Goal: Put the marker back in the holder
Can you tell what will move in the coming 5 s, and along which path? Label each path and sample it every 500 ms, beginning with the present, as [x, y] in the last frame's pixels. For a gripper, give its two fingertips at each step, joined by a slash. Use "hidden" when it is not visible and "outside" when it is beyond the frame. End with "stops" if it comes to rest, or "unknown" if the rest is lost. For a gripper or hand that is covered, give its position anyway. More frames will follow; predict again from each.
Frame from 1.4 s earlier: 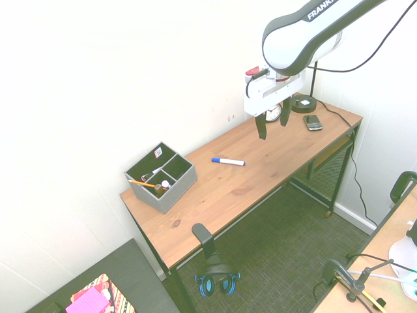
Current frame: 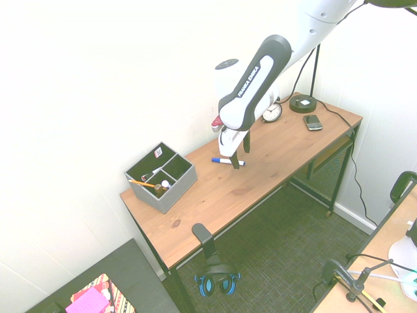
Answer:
white marker with blue cap: [228, 162] [228, 162] [228, 162] [228, 162] [228, 163] [228, 164] [215, 162] [191, 158] [172, 154] [163, 152] [172, 151]
robot gripper: [237, 169]/[247, 153] [229, 172]/[238, 155] [223, 174]/[231, 157] [220, 173]/[228, 158] [222, 170]/[228, 160] [224, 168]/[228, 162] [211, 163]/[214, 159] [185, 157]/[189, 153] [166, 152]/[170, 149] [158, 150]/[162, 147] [167, 148]/[171, 145]

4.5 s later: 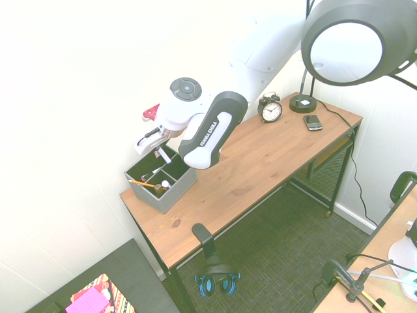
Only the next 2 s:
white marker with blue cap: [162, 153] [171, 151] [182, 158] [180, 165] [179, 168]
robot gripper: [157, 151]/[161, 147] [166, 148]/[170, 145] [176, 155]/[182, 151] [172, 158]/[187, 148] [178, 157]/[196, 143]

